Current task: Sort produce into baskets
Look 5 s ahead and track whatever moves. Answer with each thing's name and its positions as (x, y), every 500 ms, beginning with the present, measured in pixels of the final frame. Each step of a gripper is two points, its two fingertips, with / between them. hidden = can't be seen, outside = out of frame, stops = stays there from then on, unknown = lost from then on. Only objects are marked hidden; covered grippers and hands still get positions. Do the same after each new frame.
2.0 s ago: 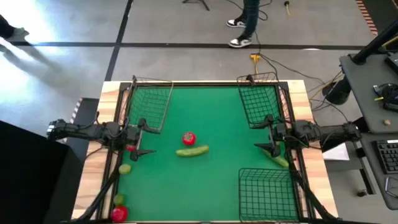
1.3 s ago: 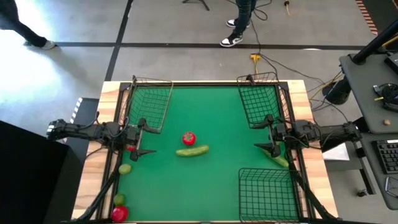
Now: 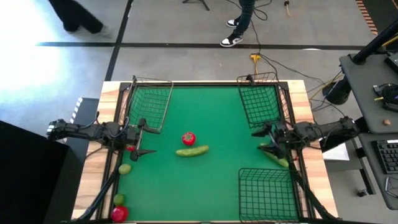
green cucumber: (274, 156) (274, 156) (274, 156) (274, 156) (274, 156) (274, 156) (274, 156) (269, 159) (259, 162) (261, 135) (262, 107)
robot's right gripper: (255, 149)/(250, 137) (250, 138)/(249, 127) (238, 134)/(239, 122) (232, 145)/(228, 135) (236, 149)/(247, 141) (262, 153)/(277, 147) (262, 152)/(275, 149) (260, 156)/(270, 153) (251, 155)/(257, 152) (226, 120)/(232, 116) (251, 87)/(258, 85)

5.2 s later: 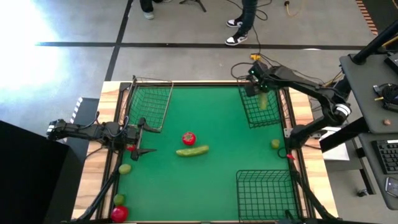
robot's left gripper: (159, 134)/(157, 150) (159, 134)/(157, 150) (159, 134)/(157, 150) (159, 133)/(157, 148) (159, 131)/(154, 144) (153, 125)/(145, 137) (151, 125)/(141, 134) (151, 121)/(142, 130) (152, 122)/(143, 131) (155, 123)/(146, 132) (150, 120)/(140, 129)
robot's right gripper: (257, 89)/(264, 88) (255, 99)/(261, 97) (250, 97)/(259, 93) (247, 93)/(257, 89) (251, 129)/(262, 125) (265, 142)/(277, 138) (269, 143)/(280, 140) (268, 143)/(278, 141) (267, 144)/(277, 144) (262, 143)/(271, 143) (261, 143)/(268, 143)

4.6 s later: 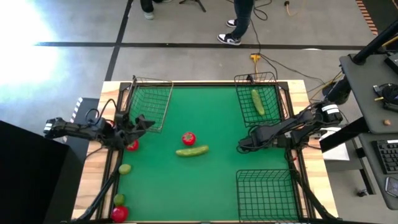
green lime: hidden hidden hidden hidden (241, 175) (251, 194) hidden hidden hidden hidden (272, 194)
robot's left gripper: (154, 123)/(146, 132) (150, 120)/(140, 130) (151, 122)/(141, 131) (149, 124)/(137, 133) (160, 122)/(151, 130) (171, 140)/(169, 148) (168, 159)/(166, 173) (151, 167)/(149, 184) (137, 178)/(136, 195) (128, 174)/(130, 190) (119, 170)/(123, 184)
robot's right gripper: (261, 143)/(271, 143) (261, 143)/(268, 143) (247, 144)/(254, 143) (226, 155)/(232, 151) (241, 182)/(246, 177) (253, 199)/(259, 194) (254, 196)/(260, 192) (267, 193)/(274, 192) (265, 200)/(277, 197) (255, 193)/(269, 189) (224, 170)/(236, 166)

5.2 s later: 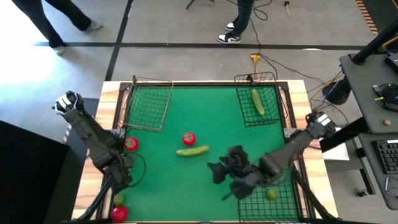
robot's left gripper: (112, 169)/(117, 183) (120, 166)/(127, 178) (123, 166)/(128, 177) (147, 177)/(149, 182) (180, 176)/(183, 181) (186, 169)/(189, 175) (178, 165)/(182, 175) (165, 162)/(170, 173) (161, 160)/(166, 170) (156, 162)/(162, 172) (143, 159)/(148, 170)
robot's right gripper: (208, 164)/(219, 159) (197, 162)/(208, 156) (197, 162)/(208, 156) (196, 162)/(205, 153) (210, 166)/(219, 154) (215, 181)/(222, 169) (203, 188)/(208, 173) (189, 188)/(194, 173) (185, 179)/(188, 166) stops

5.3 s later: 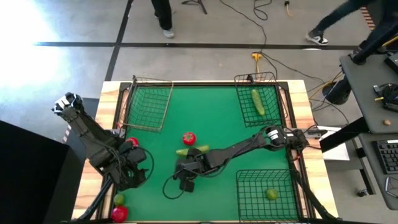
pale green lime: hidden hidden (253, 202) hidden hidden (261, 199) hidden hidden hidden hidden hidden
robot's left gripper: (144, 159)/(148, 170) (139, 166)/(142, 178) (140, 167)/(143, 179) (145, 168)/(149, 179) (147, 174)/(149, 187) (125, 189)/(126, 202) (121, 191)/(123, 203) (118, 193)/(119, 206) (119, 191)/(120, 200) (150, 182)/(151, 191) (188, 168)/(190, 176)
robot's right gripper: (181, 176)/(184, 167) (220, 203)/(225, 192) (261, 209)/(271, 206) (256, 198)/(266, 197) (255, 198)/(268, 195) (249, 194)/(263, 190) (232, 179)/(244, 173) (226, 177)/(237, 169) (226, 178)/(237, 170) (222, 179)/(232, 171) (217, 187)/(227, 178)

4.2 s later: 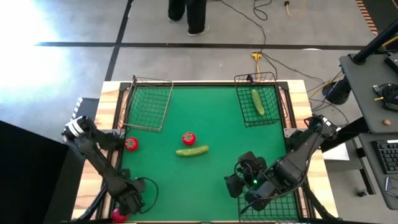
green lime: hidden hidden (190, 169) (190, 168) (190, 168) (190, 168) hidden hidden hidden (238, 192) hidden
robot's left gripper: (124, 191)/(125, 199) (172, 180)/(173, 188) (189, 167)/(191, 175) (189, 162)/(192, 172) (175, 150)/(179, 160) (171, 148)/(175, 158) (168, 149)/(172, 158) (154, 135)/(156, 145) (149, 131)/(151, 141) (152, 145)/(154, 155) (155, 141)/(157, 152)
robot's right gripper: (225, 178)/(236, 170) (219, 179)/(229, 171) (217, 187)/(227, 178) (213, 178)/(222, 167) (199, 177)/(205, 164) (189, 177)/(193, 164) (186, 175)/(191, 163) (188, 170)/(192, 163) (197, 172)/(200, 167) (244, 201)/(250, 197) (265, 199)/(272, 197)

